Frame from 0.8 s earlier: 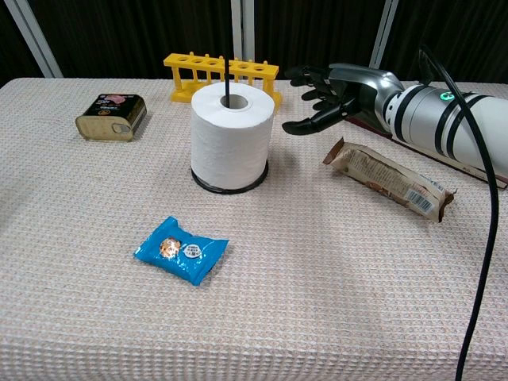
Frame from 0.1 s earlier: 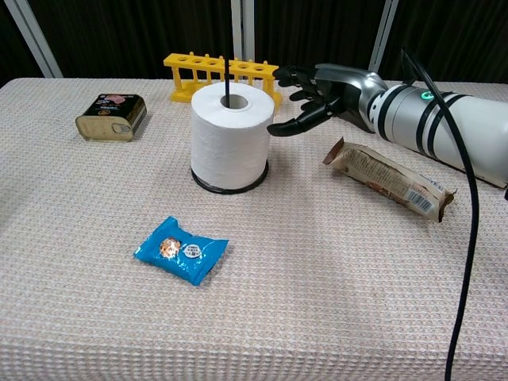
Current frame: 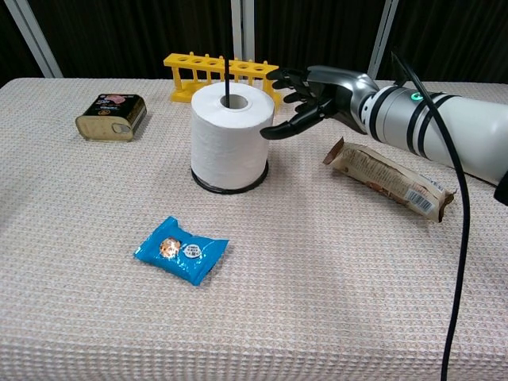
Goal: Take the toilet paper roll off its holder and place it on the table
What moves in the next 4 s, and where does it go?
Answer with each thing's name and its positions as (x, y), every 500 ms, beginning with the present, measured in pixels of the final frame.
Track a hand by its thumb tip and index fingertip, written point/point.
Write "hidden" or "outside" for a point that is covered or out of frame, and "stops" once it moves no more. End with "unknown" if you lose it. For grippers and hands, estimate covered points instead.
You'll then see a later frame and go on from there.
white toilet paper roll: (231, 135) (230, 135) (228, 135) (225, 102) hidden hidden (288, 89) (314, 179) (320, 182)
black five-fingered robot hand: (261, 133)/(268, 75) (240, 135)/(251, 84) (232, 130)/(242, 90) (231, 98)/(245, 56) outside outside (333, 77)/(302, 43) (352, 188)/(312, 107) (449, 166)/(408, 55)

